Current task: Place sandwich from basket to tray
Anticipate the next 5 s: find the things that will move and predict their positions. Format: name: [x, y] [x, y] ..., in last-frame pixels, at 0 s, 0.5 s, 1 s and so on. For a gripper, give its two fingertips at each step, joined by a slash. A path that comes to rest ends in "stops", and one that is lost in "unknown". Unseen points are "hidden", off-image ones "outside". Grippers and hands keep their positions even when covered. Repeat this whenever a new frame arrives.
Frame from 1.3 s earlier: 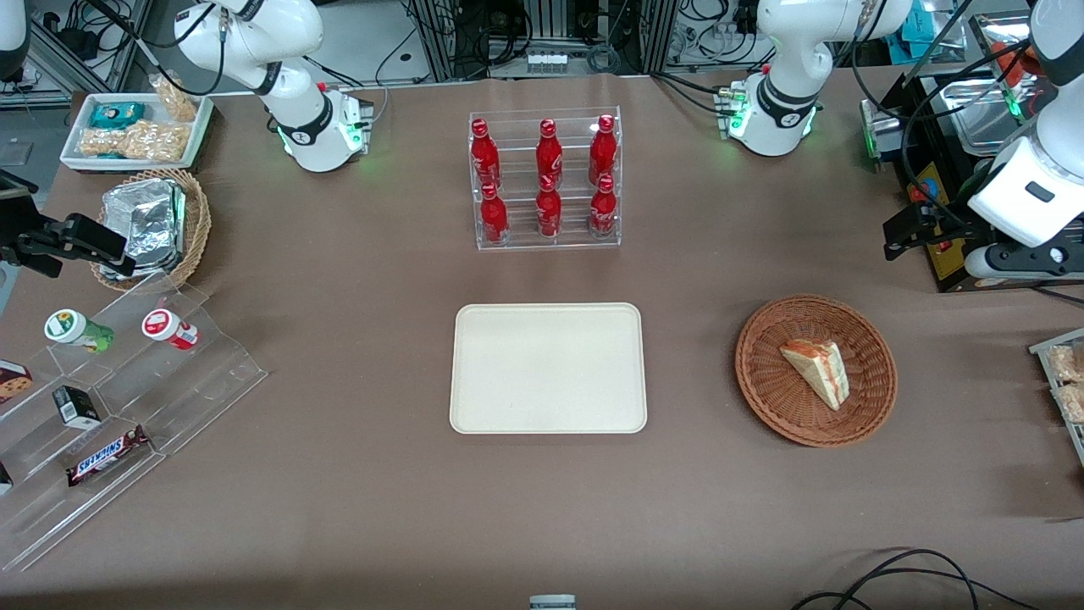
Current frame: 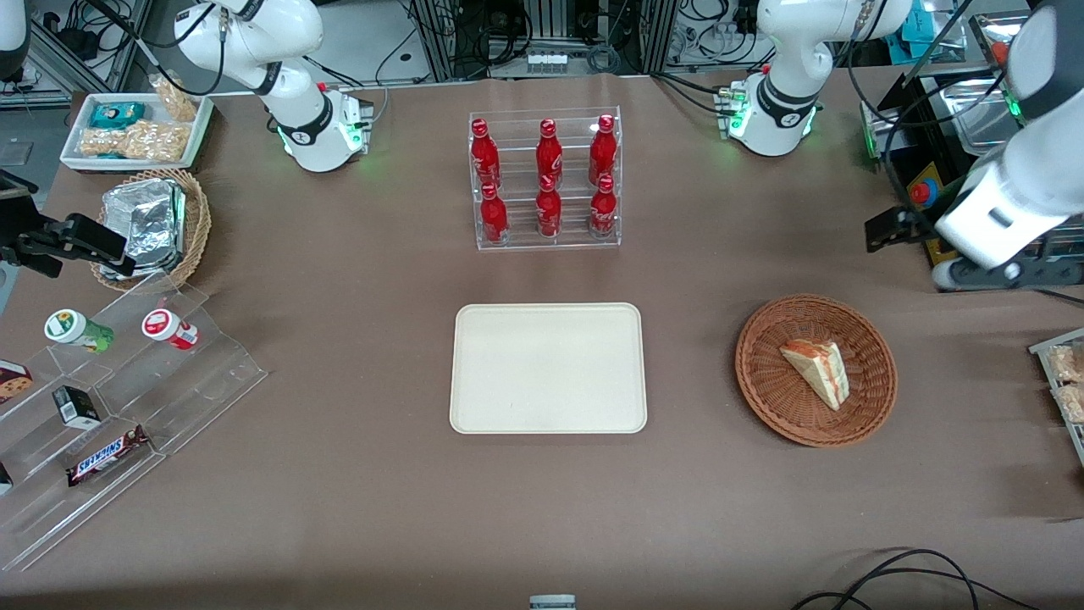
triangular sandwich: [818, 371] [818, 371] [818, 371] [820, 368] [822, 366] [798, 360] [704, 366] [615, 371] [580, 370] [559, 369] [559, 369]
gripper: [871, 246]/[938, 246] [823, 310]/[879, 310] [814, 354]/[857, 331] [810, 370]/[841, 336] [811, 370]/[828, 349] [827, 352]/[837, 340] [697, 353]/[703, 349] [613, 351]/[621, 349] [577, 355]/[584, 354] [558, 352]/[572, 350] [546, 345]/[593, 336]

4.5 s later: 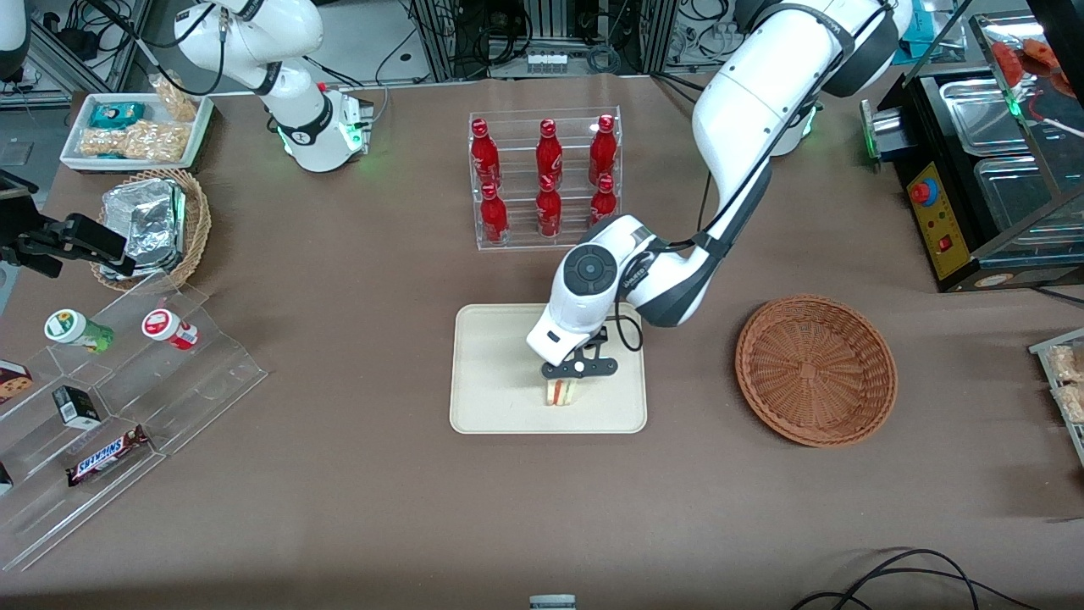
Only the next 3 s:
gripper: [560, 352]/[571, 351] [543, 350]/[588, 341] [636, 313]/[690, 292] [725, 326]/[777, 301] [797, 282]/[857, 269] [894, 249]/[963, 247] [890, 255]/[961, 255]

